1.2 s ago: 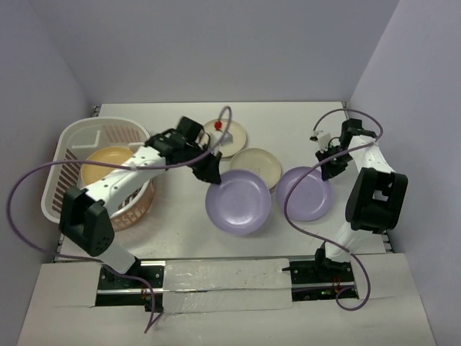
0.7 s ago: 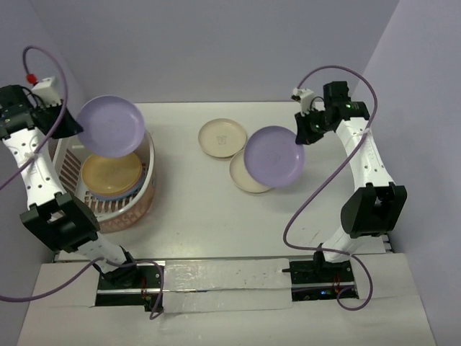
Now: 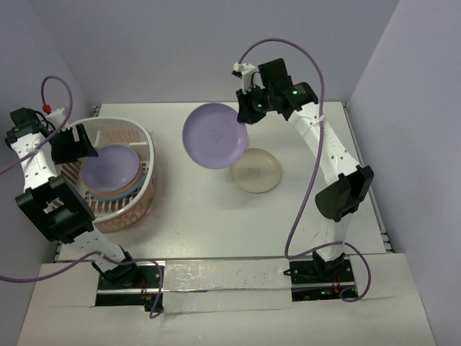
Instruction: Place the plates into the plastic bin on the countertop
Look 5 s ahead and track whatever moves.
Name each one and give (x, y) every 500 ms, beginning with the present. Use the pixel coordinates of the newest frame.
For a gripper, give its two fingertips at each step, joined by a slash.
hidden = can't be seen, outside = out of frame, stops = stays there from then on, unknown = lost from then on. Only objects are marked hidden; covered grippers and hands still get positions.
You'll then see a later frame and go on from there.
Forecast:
purple plate: (215, 136) (195, 151) (189, 155) (169, 149) (125, 145) (111, 161) (111, 167) stops
cream plate: (255, 170) (255, 170) (255, 170) (255, 170) (255, 170) (255, 170) (255, 170) (256, 171) (261, 174) (272, 171) (273, 171)
robot's left gripper: (78, 158)/(97, 153) (126, 121)/(145, 128) (156, 138)/(168, 143) (159, 141)/(159, 141) (87, 144)/(87, 144) (75, 162)/(89, 159) (96, 123)/(118, 125) (146, 118)/(165, 122) (191, 122)/(206, 125) (191, 141)/(200, 140) (203, 140)/(203, 140)
robot's right gripper: (238, 120)/(238, 120) (215, 136)/(215, 135) (211, 138)/(211, 138) (204, 142)/(214, 134) (234, 136)/(252, 129) (258, 147)/(275, 143) (267, 160)/(281, 156) (272, 162)/(273, 161) (281, 160)/(281, 160) (296, 159)/(296, 159) (296, 160)/(296, 160)

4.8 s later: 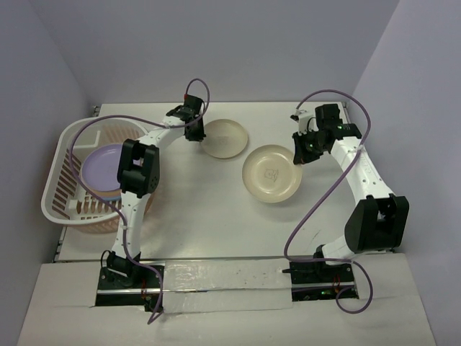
cream plate: (224, 138) (225, 128) (118, 98) (109, 150) (110, 167) (110, 167) (110, 167) (110, 167) (110, 167) (110, 167) hidden
cream plate: (272, 174) (275, 165) (271, 157) (243, 153) (225, 149) (203, 157) (197, 165) (194, 166) (154, 153) (105, 151) (109, 160)
robot's left gripper: (200, 140)/(201, 140) (202, 122)/(202, 122) (88, 103)/(88, 103) (74, 157)/(74, 157) (69, 161)/(92, 155) (125, 126)/(144, 134) (164, 150)/(176, 158) (167, 155)/(170, 156) (138, 150)/(138, 150) (77, 157)/(77, 157) (77, 145)/(101, 141)
robot's right gripper: (295, 162)/(295, 162) (300, 156)/(300, 156) (296, 151)/(296, 151) (267, 143)/(267, 143) (249, 138)/(249, 138) (224, 144)/(224, 144) (219, 149)/(219, 149) (219, 150)/(219, 150) (214, 148)/(232, 138) (249, 133)/(268, 128) (261, 128)/(281, 125)

